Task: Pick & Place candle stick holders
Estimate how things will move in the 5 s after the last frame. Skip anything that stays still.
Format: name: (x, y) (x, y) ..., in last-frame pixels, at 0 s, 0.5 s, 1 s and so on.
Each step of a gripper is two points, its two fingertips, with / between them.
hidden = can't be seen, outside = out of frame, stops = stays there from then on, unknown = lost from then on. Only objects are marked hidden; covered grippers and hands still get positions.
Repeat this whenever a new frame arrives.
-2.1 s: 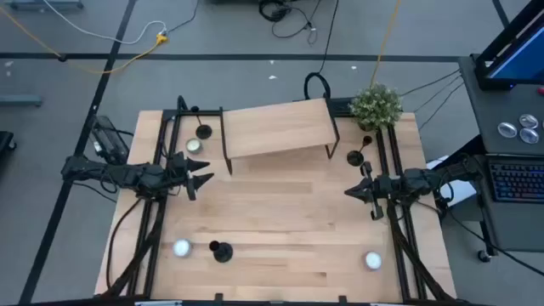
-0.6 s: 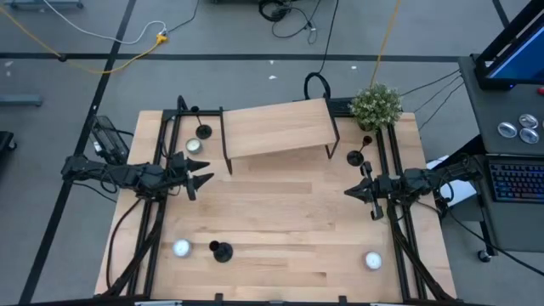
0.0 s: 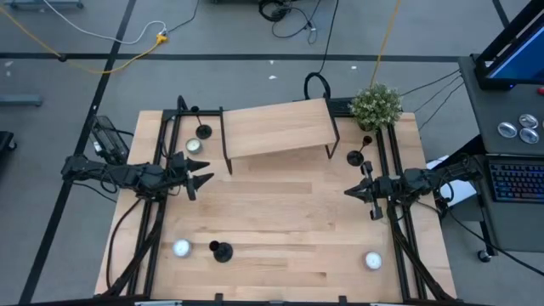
robot's right gripper: (345, 193)/(345, 193) (345, 193)/(345, 193) (374, 160)/(374, 160) (371, 136)/(371, 136) (370, 119)/(370, 119) (359, 122)/(359, 122) (333, 128)/(333, 128) (335, 111)/(335, 111) (360, 122)/(360, 122) (370, 129)/(377, 127) (371, 136)/(381, 134)

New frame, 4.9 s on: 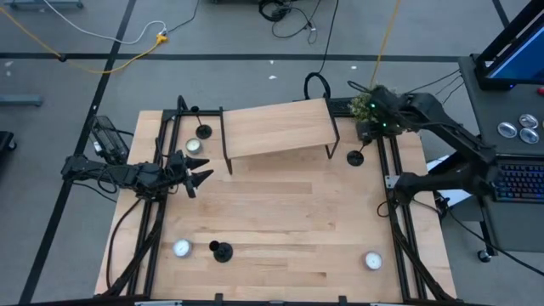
black candlestick holder: (360, 151) (360, 151) (360, 151) (360, 151) (364, 144) (366, 144) (343, 175) (303, 180) (285, 181) (281, 179) (281, 178)
robot's left gripper: (210, 161)/(213, 171) (210, 161)/(213, 171) (210, 161)/(213, 171) (210, 161)/(213, 171) (209, 158)/(212, 169) (204, 152)/(206, 164) (210, 152)/(212, 165) (239, 155)/(242, 170) (268, 164)/(267, 180) (287, 165)/(286, 179) (294, 165)/(293, 179)
robot's right gripper: (371, 134)/(381, 133) (370, 139)/(380, 137) (365, 143)/(374, 142) (367, 141)/(368, 141) (368, 140)/(368, 140) (373, 142)/(373, 142) (349, 165)/(350, 164) (310, 171)/(310, 171) (298, 168)/(298, 168) stops

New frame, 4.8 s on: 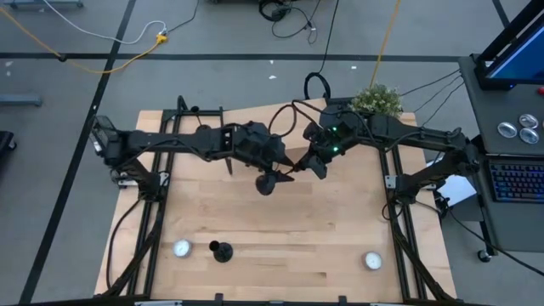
black candlestick holder: (280, 178) (281, 179) (281, 178) (281, 176) (280, 175) (273, 165) (261, 136) (249, 106) (239, 104) stops
robot's left gripper: (294, 166)/(293, 180) (294, 165)/(293, 179) (294, 162)/(294, 173) (291, 168)/(291, 171) (291, 167)/(291, 167) (282, 162)/(282, 163) (259, 118)/(260, 118) (253, 96)/(254, 97) (242, 95)/(243, 96) stops
robot's right gripper: (296, 167)/(296, 167) (297, 169)/(297, 169) (297, 167)/(297, 167) (298, 167)/(298, 166) (298, 168)/(299, 165) (302, 165)/(304, 160) (313, 148)/(315, 142) (312, 146)/(314, 140) (313, 145)/(315, 138) (327, 143)/(329, 136) (336, 145)/(338, 138)

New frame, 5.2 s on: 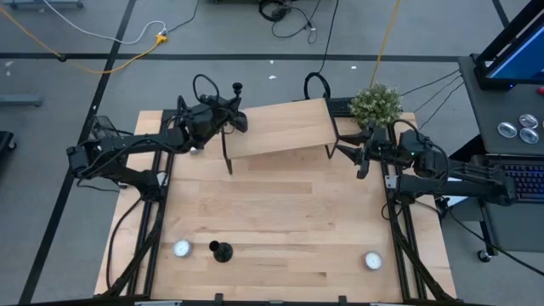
robot's left gripper: (240, 97)/(240, 97) (239, 95)/(240, 96) (238, 97)/(240, 98) (236, 97)/(242, 100) (229, 96)/(241, 102) (222, 105)/(234, 114) (193, 105)/(207, 111) (181, 97)/(196, 100) (178, 107)/(193, 108) (181, 109)/(195, 109) (185, 112)/(197, 112)

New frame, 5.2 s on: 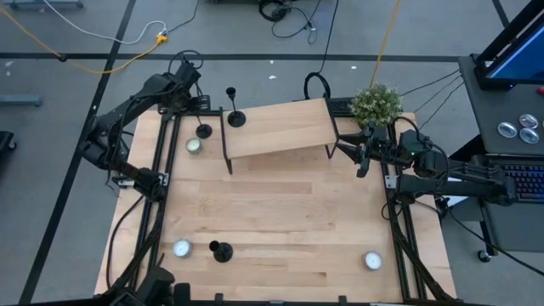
black candlestick holder: (201, 123) (199, 121) (184, 105) (183, 107) (182, 110) (189, 126) (219, 137) (247, 149) (265, 156) (273, 158) (273, 159)
robot's left gripper: (186, 112)/(194, 111) (189, 110)/(190, 110) (186, 101)/(186, 101) (183, 91)/(183, 91) (172, 108)/(173, 108) (174, 125)/(174, 125) (197, 126)/(197, 126) (227, 140)/(228, 140) (246, 143)/(246, 144) (254, 145)/(254, 145) (256, 150)/(256, 150)
robot's right gripper: (336, 144)/(338, 137) (336, 144)/(338, 137) (336, 144)/(338, 137) (337, 141)/(339, 134) (334, 142)/(335, 135) (319, 147)/(319, 139) (293, 148)/(293, 138) (270, 147)/(270, 132) (264, 158)/(265, 141) (266, 161)/(266, 148) (266, 158)/(266, 153)

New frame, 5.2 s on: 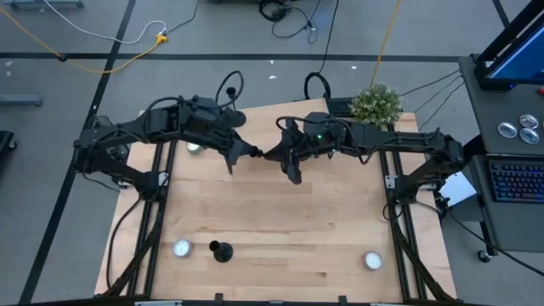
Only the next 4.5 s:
black candlestick holder: (274, 159) (272, 160) (269, 160) (214, 196) (184, 223) (183, 228) (183, 230) (184, 228) (186, 225) (189, 223)
robot's left gripper: (257, 150)/(257, 150) (257, 149)/(257, 149) (256, 143)/(257, 144) (240, 129)/(241, 130) (222, 144)/(223, 146) (201, 168)/(202, 171) (192, 180)/(194, 190) (180, 193)/(181, 208) (189, 207)/(186, 222) (196, 210)/(192, 225)
robot's right gripper: (266, 156)/(266, 155) (266, 156)/(266, 155) (265, 153)/(265, 153) (262, 147)/(263, 147) (264, 145)/(264, 145) (264, 146)/(264, 146) (266, 145)/(266, 145) stops

